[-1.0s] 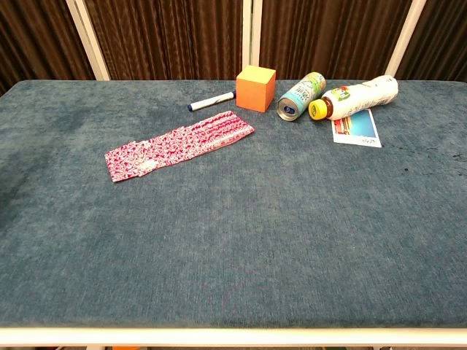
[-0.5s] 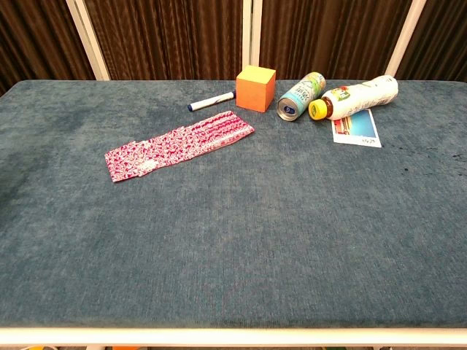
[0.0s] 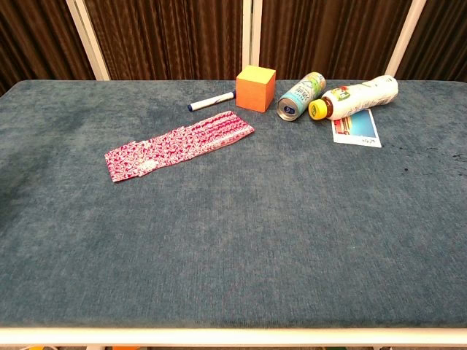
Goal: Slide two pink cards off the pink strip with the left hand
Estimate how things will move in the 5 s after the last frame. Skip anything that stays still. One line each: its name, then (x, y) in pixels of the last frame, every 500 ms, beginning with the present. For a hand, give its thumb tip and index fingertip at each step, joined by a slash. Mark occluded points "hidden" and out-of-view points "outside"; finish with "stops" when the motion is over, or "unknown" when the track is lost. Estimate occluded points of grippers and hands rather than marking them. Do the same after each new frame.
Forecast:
pink patterned card: (124, 161) (124, 161) (124, 161) (124, 161) (119, 160) (103, 152) (77, 140) stops
pink patterned card: (130, 160) (130, 160) (130, 160) (130, 160) (128, 159) (123, 157) (123, 157) (123, 157) (123, 157) (130, 176) (140, 210)
left robot hand: outside (0, 147)/(28, 112) (76, 190)/(117, 157) (93, 189)/(127, 163) (90, 188)/(122, 164) (76, 177)/(105, 154) (56, 159)/(81, 137) (78, 165)/(107, 143) (92, 178)/(121, 157) (96, 200)/(128, 176) (98, 232)/(139, 203)

